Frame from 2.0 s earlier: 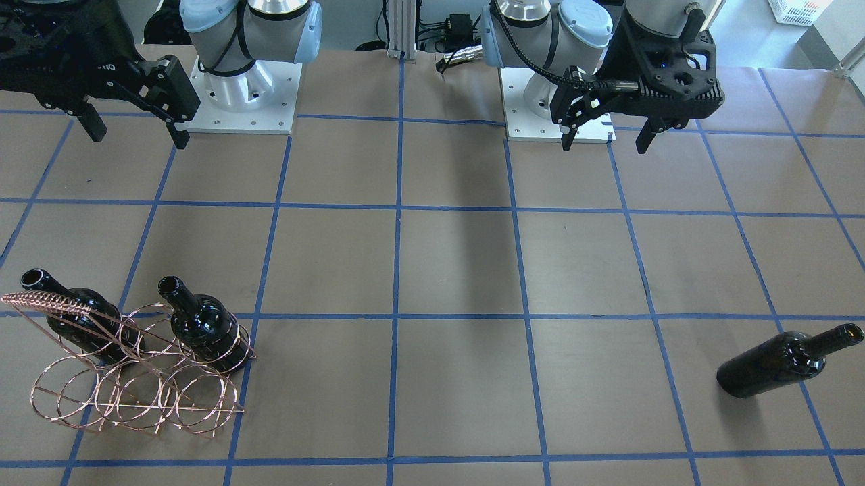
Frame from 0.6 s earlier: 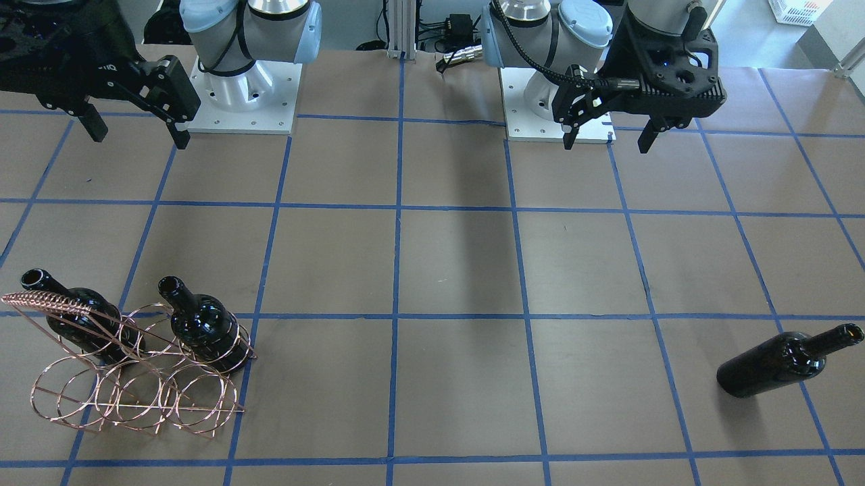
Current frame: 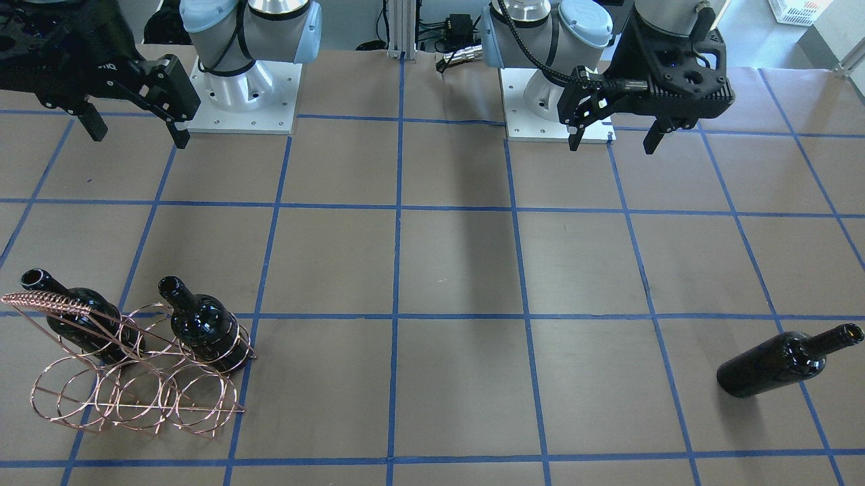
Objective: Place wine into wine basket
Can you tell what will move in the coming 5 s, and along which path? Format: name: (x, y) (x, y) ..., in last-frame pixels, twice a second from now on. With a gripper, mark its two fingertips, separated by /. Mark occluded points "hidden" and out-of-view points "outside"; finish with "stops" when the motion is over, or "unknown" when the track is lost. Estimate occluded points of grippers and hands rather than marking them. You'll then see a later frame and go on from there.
robot's left gripper: (644, 150)/(575, 147) (661, 154)/(592, 153) (729, 169)/(657, 168) (797, 198)/(723, 194) outside/(794, 215) outside/(832, 241) outside/(839, 292) outside/(830, 324) outside/(815, 343) (861, 342)/(809, 347) (841, 344)/(803, 347)

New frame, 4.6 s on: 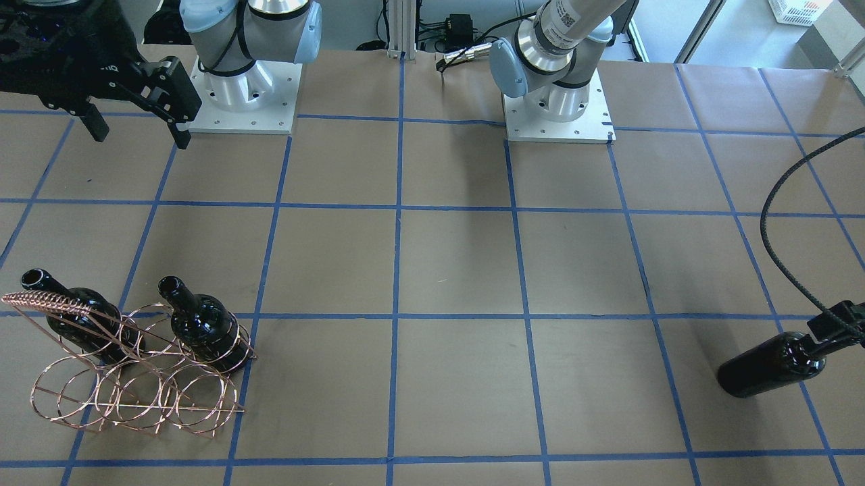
dark wine bottle: (784, 362) (784, 362) (783, 361) (765, 355) (686, 323) (607, 292) (533, 262) (507, 252) (484, 243) (478, 243) (471, 243)
robot's left gripper: (858, 342)/(807, 347) (836, 343)/(805, 346) (830, 342)/(811, 343) (818, 337)/(797, 337) (746, 304)/(724, 303) (637, 270)/(615, 269) (559, 234)/(538, 232) (519, 222)/(498, 220) (508, 223)/(489, 221) (500, 228)/(481, 226) (493, 225)/(474, 223)

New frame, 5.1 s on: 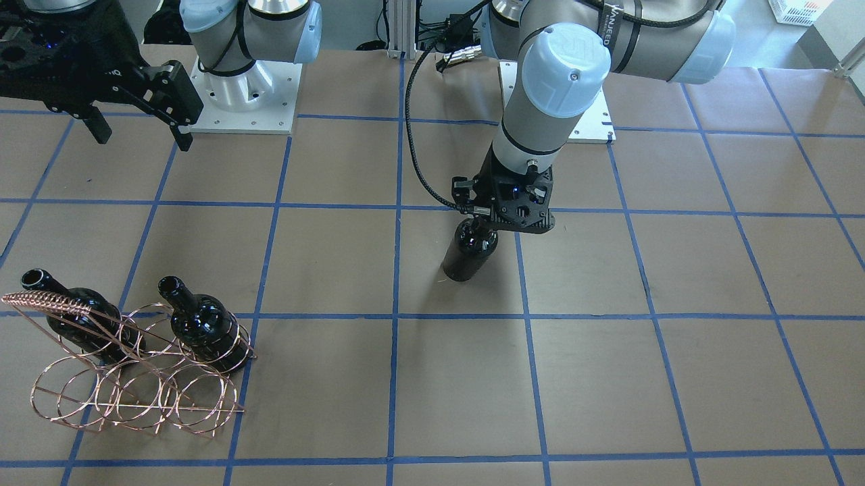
robot's left gripper: (493, 225)/(474, 223) (493, 224)/(473, 222) (517, 216)/(462, 211) (580, 192)/(514, 192) (695, 191)/(626, 200) (757, 197)/(688, 202) (770, 189)/(699, 193) (799, 186)/(727, 187) (800, 185)/(728, 185) (794, 185)/(723, 184) (791, 185)/(720, 184)
robot's right gripper: (182, 145)/(105, 136) (182, 145)/(105, 136) (175, 147)/(96, 137) (178, 150)/(100, 140) (260, 155)/(185, 144) (395, 166)/(327, 153) (505, 184)/(445, 171) (514, 188)/(459, 183) (506, 194)/(458, 192) (497, 200)/(454, 199) (489, 203)/(459, 202)

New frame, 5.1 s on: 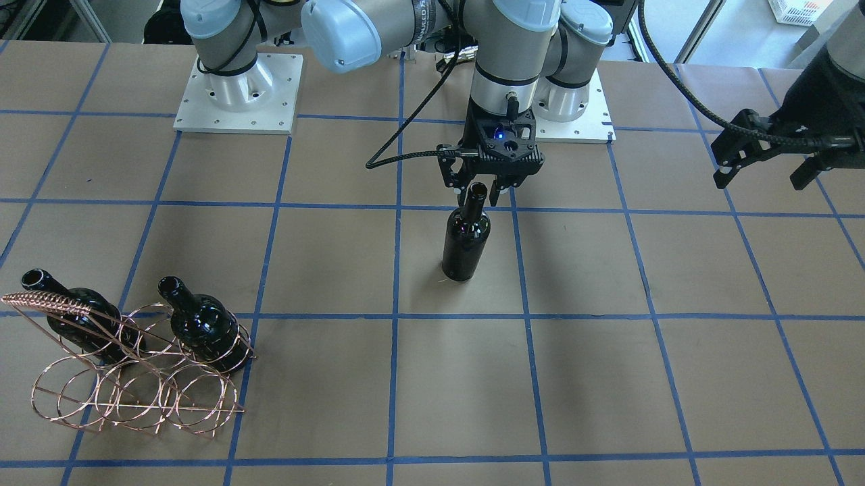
dark wine bottle: (465, 238) (442, 232) (418, 227) (323, 224) (207, 223) (144, 250) (105, 283) (114, 301) (118, 309) (122, 312) (128, 313)
robot's left gripper: (791, 185)/(720, 184) (790, 185)/(719, 184) (789, 185)/(718, 184) (775, 188)/(705, 185) (719, 184)/(649, 182) (693, 179)/(623, 177) (688, 178)/(619, 175) stops
robot's right gripper: (488, 203)/(461, 203) (483, 204)/(463, 204) (449, 195)/(427, 194) (332, 186)/(307, 184) (191, 181)/(163, 181) (96, 190)/(65, 189) (65, 239)/(31, 239) (71, 263)/(38, 264) (76, 270)/(43, 272) (82, 274)/(50, 276) (92, 276)/(61, 279)

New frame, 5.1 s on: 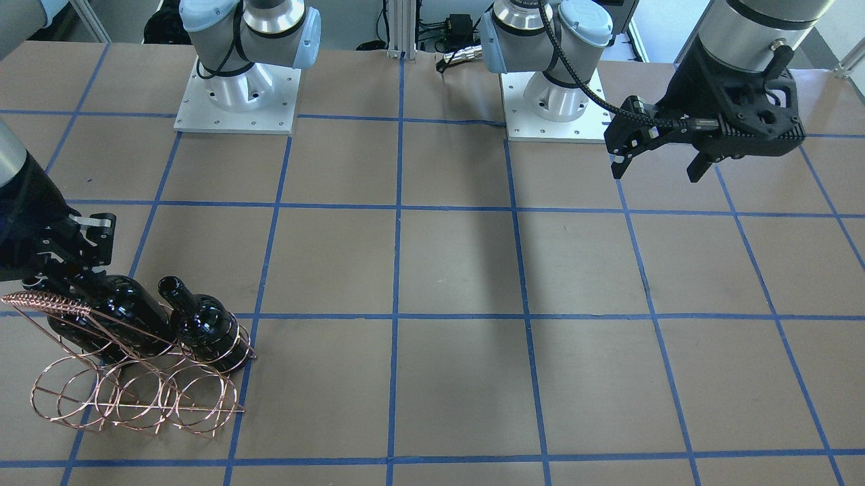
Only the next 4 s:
robot's left gripper: (686, 178)/(617, 175) (686, 178)/(617, 175) (684, 179)/(615, 176) (686, 178)/(617, 176) (686, 178)/(617, 176) (686, 178)/(617, 176) (686, 179)/(617, 176) (683, 175)/(614, 172) (662, 166)/(592, 163)
robot's right gripper: (92, 276)/(61, 280) (93, 289)/(64, 292) (100, 295)/(71, 299) (110, 293)/(60, 299) (108, 269)/(21, 277) (111, 191)/(19, 192) (193, 163)/(109, 159) (218, 158)/(139, 155) (220, 144)/(143, 136)

